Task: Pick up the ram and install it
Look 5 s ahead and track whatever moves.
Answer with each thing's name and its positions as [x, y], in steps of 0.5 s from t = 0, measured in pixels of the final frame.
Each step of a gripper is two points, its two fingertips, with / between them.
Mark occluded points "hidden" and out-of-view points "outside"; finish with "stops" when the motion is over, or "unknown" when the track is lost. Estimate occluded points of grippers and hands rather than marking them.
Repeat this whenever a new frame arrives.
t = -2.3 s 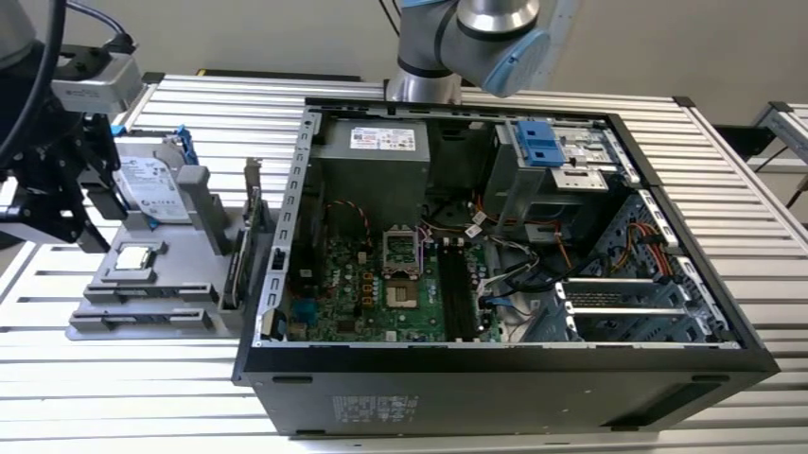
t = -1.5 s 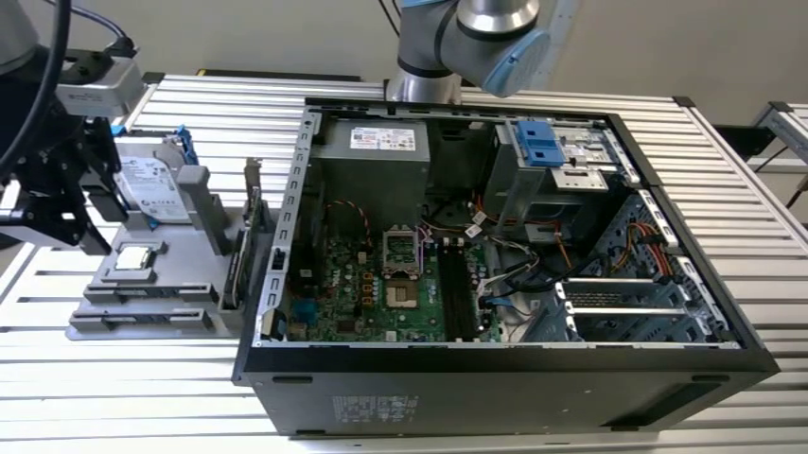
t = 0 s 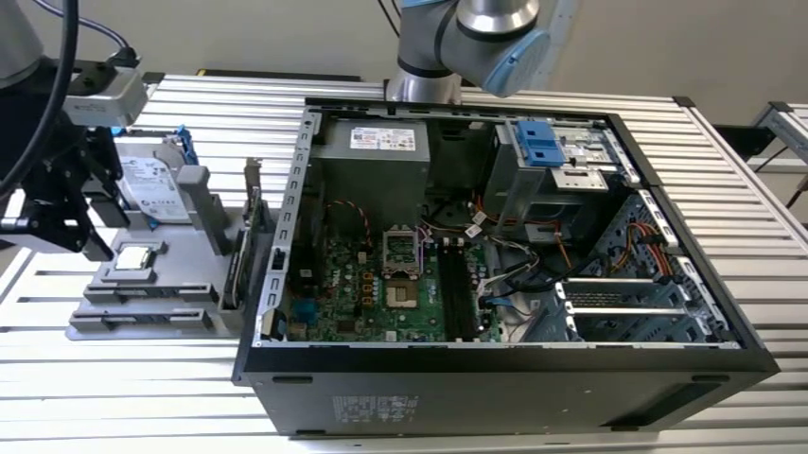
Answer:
gripper: [85, 272]/[121, 203] [86, 273]/[121, 205] [87, 275]/[122, 206] [88, 277]/[123, 208] [89, 278]/[123, 210] [90, 280]/[124, 211] [91, 281]/[124, 213] [92, 283]/[125, 214] stops

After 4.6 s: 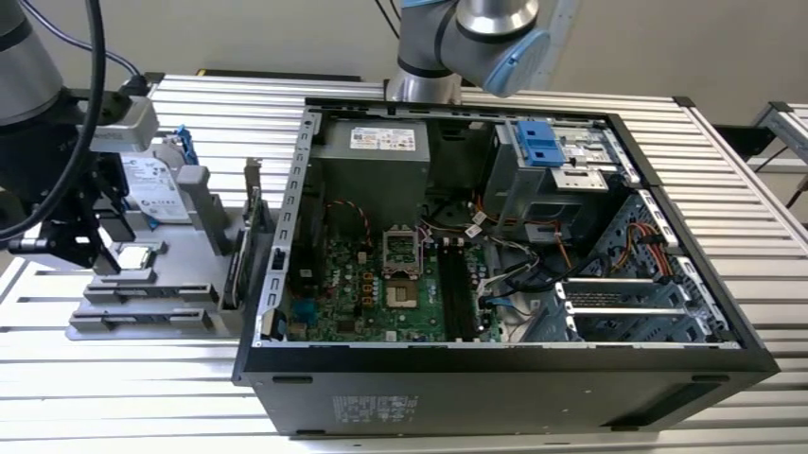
gripper: [95, 286]/[126, 218] [96, 287]/[127, 219] [97, 289]/[128, 221] [98, 290]/[128, 223] [100, 292]/[129, 225] [100, 295]/[130, 227] [100, 298]/[129, 230] [100, 301]/[129, 232] [101, 303]/[130, 234] [102, 306]/[131, 237] [103, 309]/[132, 240]

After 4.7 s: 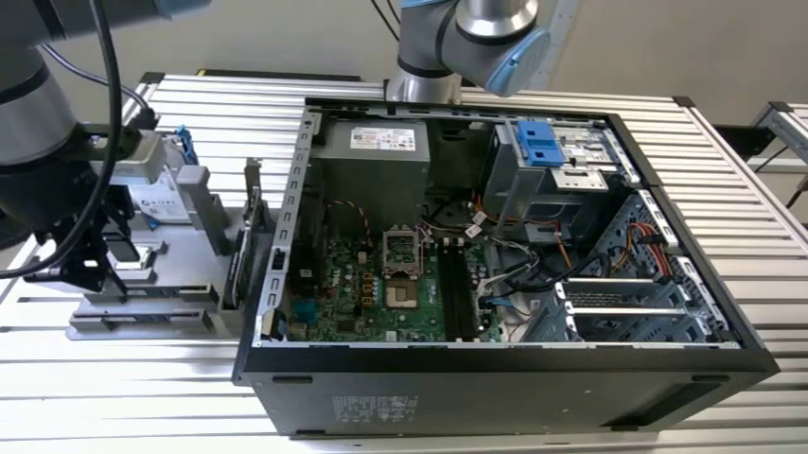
gripper: [103, 307]/[131, 238] [104, 310]/[132, 241] [105, 313]/[133, 243] [106, 314]/[135, 244] [109, 315]/[136, 246] [111, 318]/[138, 248] [113, 321]/[140, 251] [115, 323]/[141, 254] stops

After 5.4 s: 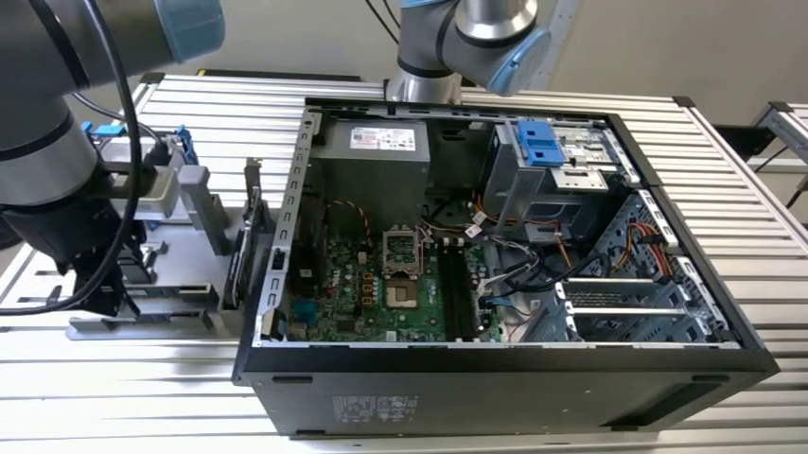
gripper: [118, 330]/[143, 261] [118, 332]/[144, 263] [119, 334]/[144, 265] [119, 336]/[144, 267] [119, 337]/[144, 269] [120, 339]/[145, 271] [120, 341]/[145, 273] [121, 343]/[145, 275] stops

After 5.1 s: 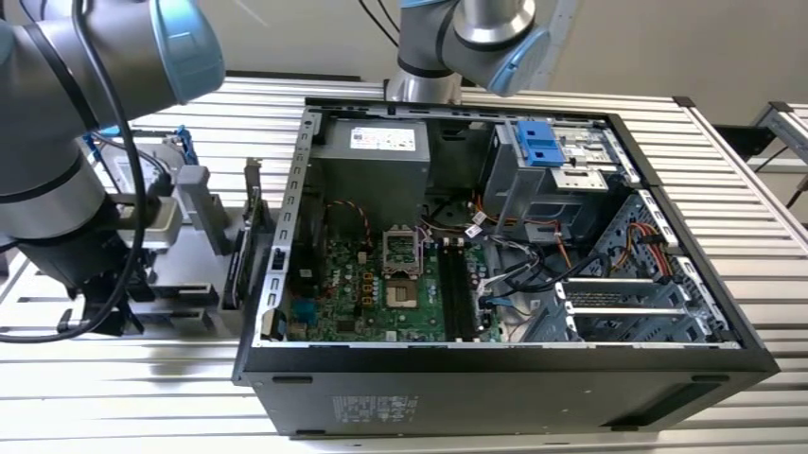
gripper: [123, 348]/[147, 280] [124, 349]/[148, 281] [124, 349]/[148, 282] [125, 350]/[148, 283] [125, 350]/[149, 283] [142, 320]/[142, 320] stops

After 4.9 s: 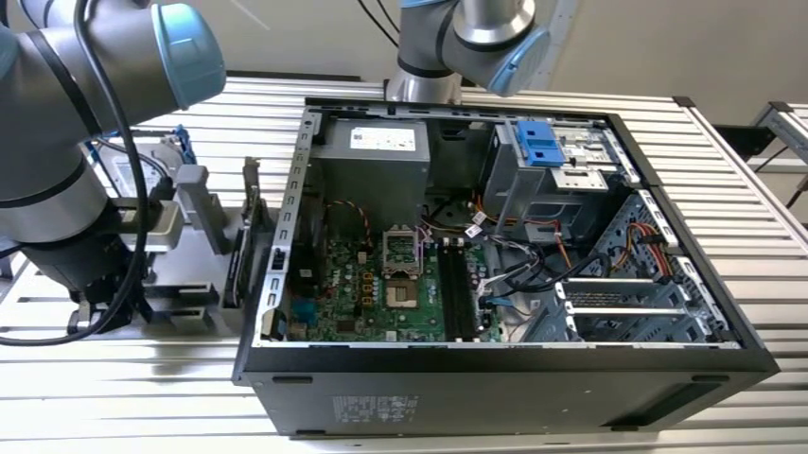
RAM stick: [139, 315] [138, 313] [136, 310] [134, 306] [132, 304] [130, 302] [128, 300] [127, 298] stops
gripper: [142, 320]/[142, 320] [141, 319]/[141, 319] [138, 315]/[138, 315] [136, 313]/[136, 313] [133, 309]/[133, 309] [131, 307]/[131, 307] [129, 305]/[129, 305] [129, 304]/[129, 304] stops

